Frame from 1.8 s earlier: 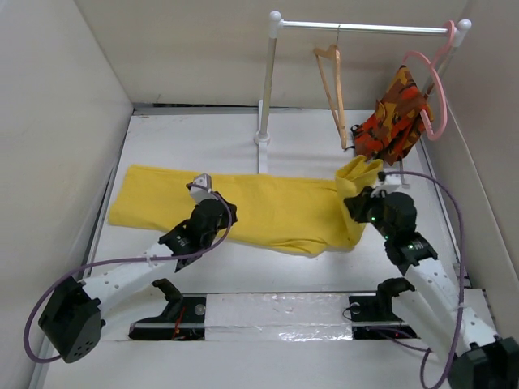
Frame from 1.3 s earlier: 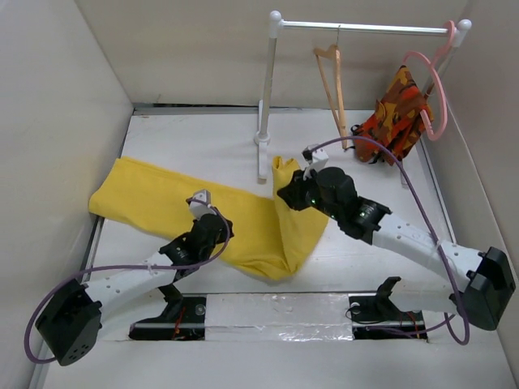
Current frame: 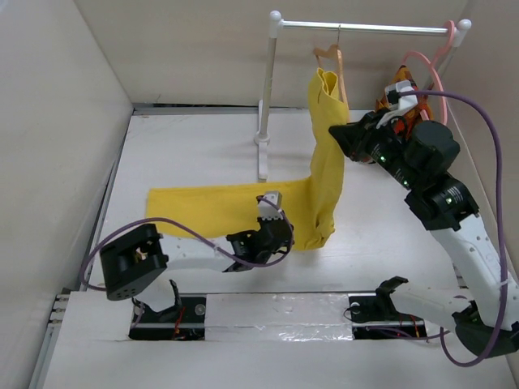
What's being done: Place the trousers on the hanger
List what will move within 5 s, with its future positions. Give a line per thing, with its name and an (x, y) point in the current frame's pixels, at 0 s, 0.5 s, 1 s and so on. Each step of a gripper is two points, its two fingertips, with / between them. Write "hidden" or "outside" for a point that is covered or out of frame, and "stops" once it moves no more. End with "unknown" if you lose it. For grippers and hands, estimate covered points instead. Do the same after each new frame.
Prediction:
yellow trousers: (269, 194) (268, 194) (262, 199) (243, 214) (234, 221) stops
robot's left gripper: (290, 226)/(293, 226) (309, 236)/(311, 236) (279, 210)/(283, 210) (161, 190)/(162, 188) (167, 198)/(170, 195) (232, 223)/(238, 222) (234, 238)/(239, 236) (239, 240)/(241, 239) (242, 236)/(244, 236) (241, 237)/(244, 236) (251, 214)/(258, 213)
robot's right gripper: (331, 126)/(332, 125) (321, 122)/(323, 122) (290, 133)/(292, 132) (183, 198)/(184, 197) (189, 237)/(201, 221) (277, 237)/(277, 237) (289, 238)/(293, 236) (356, 103)/(384, 98) (338, 117)/(359, 110) (345, 111)/(348, 111) (359, 106)/(362, 106)

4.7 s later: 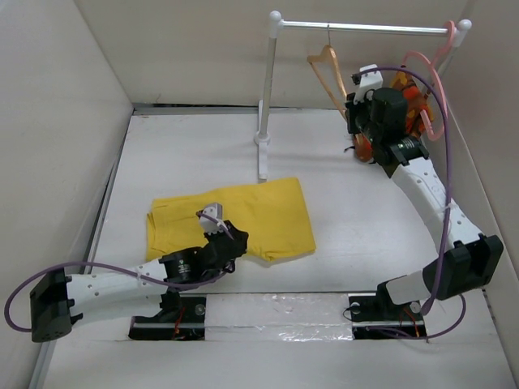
yellow trousers: (234, 221) (234, 221) (234, 221) (234, 221) (234, 221) (234, 221) (234, 221) (234, 221) (234, 221) (234, 221) (248, 219)
wooden hanger: (335, 92) (346, 86) (351, 95) (344, 144) (333, 170) (326, 183) (321, 200) (322, 221) (313, 220) (311, 218) (304, 216)
robot's left gripper: (243, 233)/(247, 232) (256, 209)/(264, 208) (267, 195)/(282, 195) (295, 166)/(317, 165) (321, 158)/(341, 157) (323, 161)/(332, 161) (310, 182)/(314, 181) (309, 209)/(313, 208) (296, 211)/(300, 210) (295, 209)/(298, 208) (291, 206)/(295, 205)
robot's right gripper: (348, 110)/(350, 110) (361, 106)/(363, 106) (364, 112)/(366, 112) (355, 167)/(357, 166) (341, 196)/(343, 196) (335, 204)/(337, 203) (323, 220)/(346, 214) (330, 219)/(330, 219) (310, 221)/(314, 219) (301, 220)/(310, 217) (309, 214)/(309, 214)

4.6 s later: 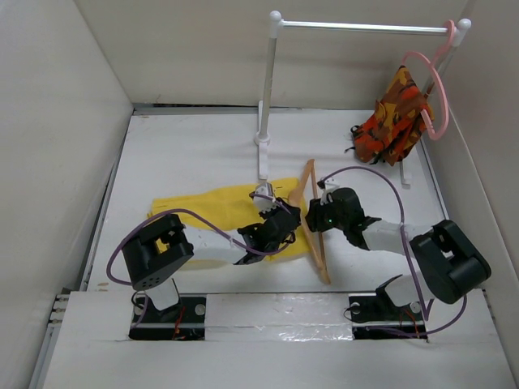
yellow trousers: (234, 221) (252, 218) (269, 215) (282, 212) (284, 212) (284, 212) (283, 212) (283, 210) (281, 204) (287, 197) (299, 186)
wooden hanger: (311, 218) (302, 215) (293, 214) (282, 219) (271, 220) (273, 221) (275, 222) (276, 218) (277, 200) (284, 178) (296, 155)
robot's left gripper: (295, 209)/(298, 208) (290, 206)/(294, 204) (277, 206)/(281, 205) (266, 210)/(270, 208) (258, 204)/(262, 204) (265, 206)/(269, 205) (267, 206)/(271, 205) (267, 197)/(271, 197) (265, 189)/(270, 189) (272, 151)/(291, 150) (239, 143)/(257, 142)
robot's right gripper: (302, 220)/(308, 218) (314, 211)/(314, 211) (342, 205)/(342, 205) (355, 207)/(355, 207) (358, 206)/(358, 206) (356, 206)/(356, 206) (338, 203)/(359, 202) (279, 236)/(290, 224) (263, 233)/(268, 229) (265, 217)/(269, 215) (291, 173)/(294, 172)

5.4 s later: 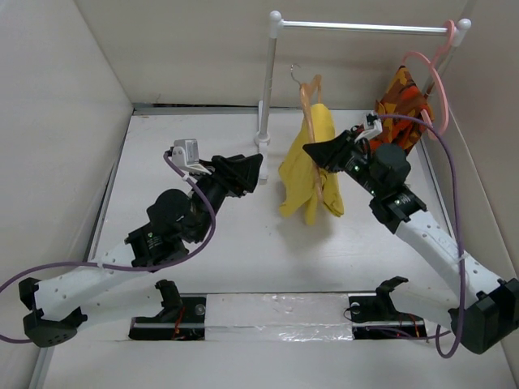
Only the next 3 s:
yellow trousers: (311, 165) (332, 127) (339, 129) (343, 129) (348, 130) (338, 122) (342, 120)
wooden hanger: (311, 133) (337, 91) (349, 91) (354, 94) (359, 98) (352, 95) (355, 94)
robot's left gripper: (243, 155)/(260, 154) (254, 174)/(269, 173) (253, 174)/(268, 173) (252, 175)/(268, 174) (255, 176)/(271, 175) (251, 178)/(270, 176) (233, 190)/(255, 186)
robot's right gripper: (304, 144)/(307, 144) (328, 98)/(331, 100) (341, 96)/(344, 98) (349, 95)/(351, 97) (355, 99)/(356, 101) (365, 84)/(383, 88) (338, 161)/(357, 152)

